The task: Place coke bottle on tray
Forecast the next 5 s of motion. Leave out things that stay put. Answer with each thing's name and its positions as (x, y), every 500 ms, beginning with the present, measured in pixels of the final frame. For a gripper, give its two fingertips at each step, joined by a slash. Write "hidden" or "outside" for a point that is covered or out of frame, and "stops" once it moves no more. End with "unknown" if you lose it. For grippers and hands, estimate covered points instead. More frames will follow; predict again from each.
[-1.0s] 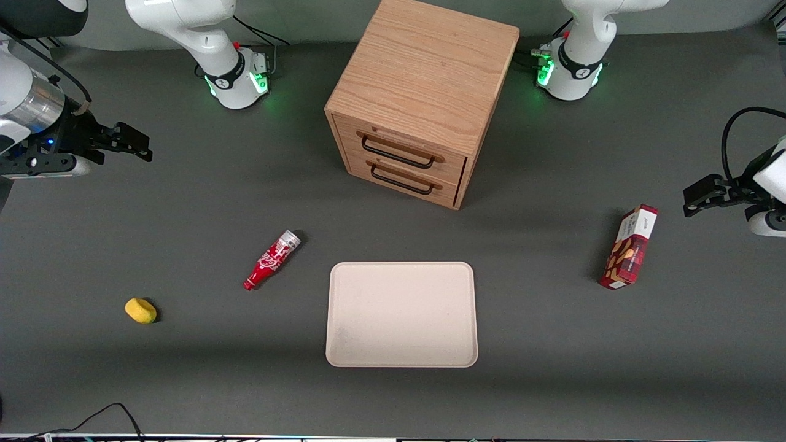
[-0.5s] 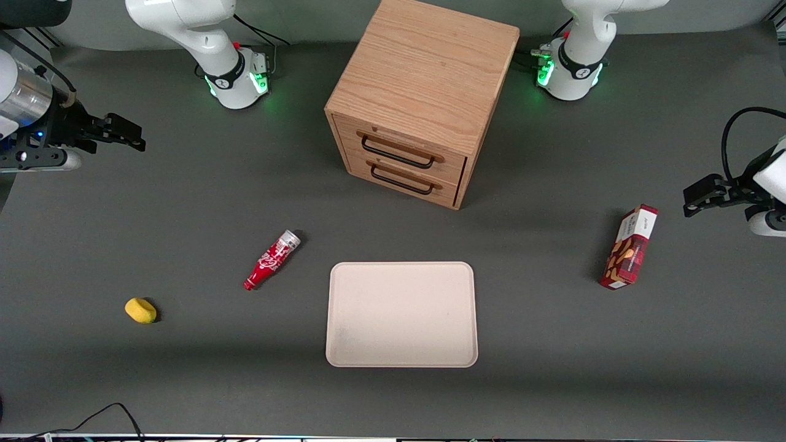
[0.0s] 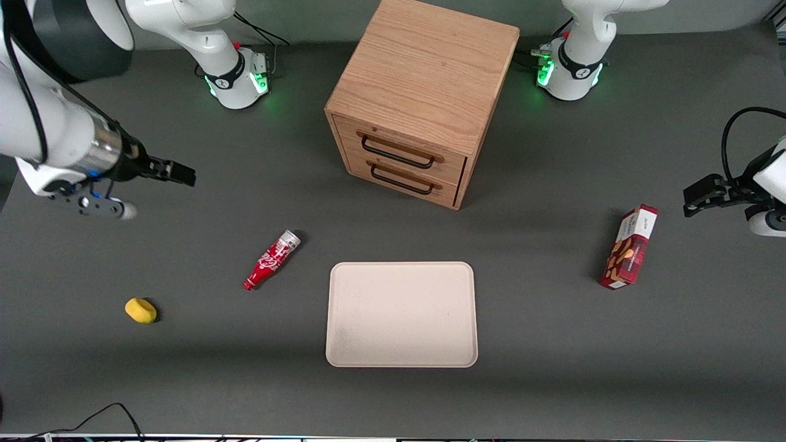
red coke bottle: (273, 259) (273, 259) (273, 259) (273, 259) (273, 259) (273, 259) (266, 258) (249, 253) (198, 203) (176, 193) (229, 233)
gripper: (150, 174)/(192, 182) (219, 214)/(256, 230) (247, 234)/(278, 249) (262, 232)/(289, 248) (265, 239)/(290, 256) (268, 244)/(291, 260) (273, 249)/(286, 259) (252, 241)/(266, 252) (196, 184)/(215, 197) (174, 168)/(195, 180) (222, 223)/(244, 233)

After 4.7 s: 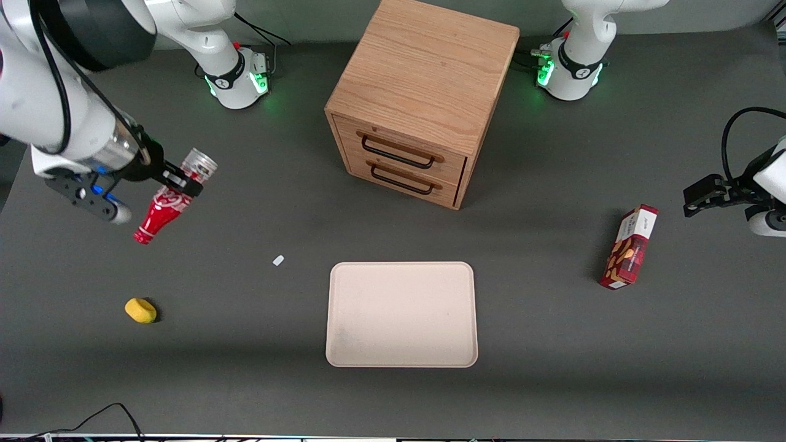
red coke bottle: (174, 196) (253, 249) (313, 292) (334, 309) (345, 311) stops
gripper: (178, 178)/(198, 191) (252, 238)/(274, 246) (304, 282)/(325, 284) (324, 299)/(344, 298) (337, 302)/(355, 301) (333, 304)/(354, 301) (325, 304)/(358, 301) (323, 305)/(357, 302) (292, 278)/(329, 276) (205, 219)/(246, 222) (129, 177)/(172, 179)

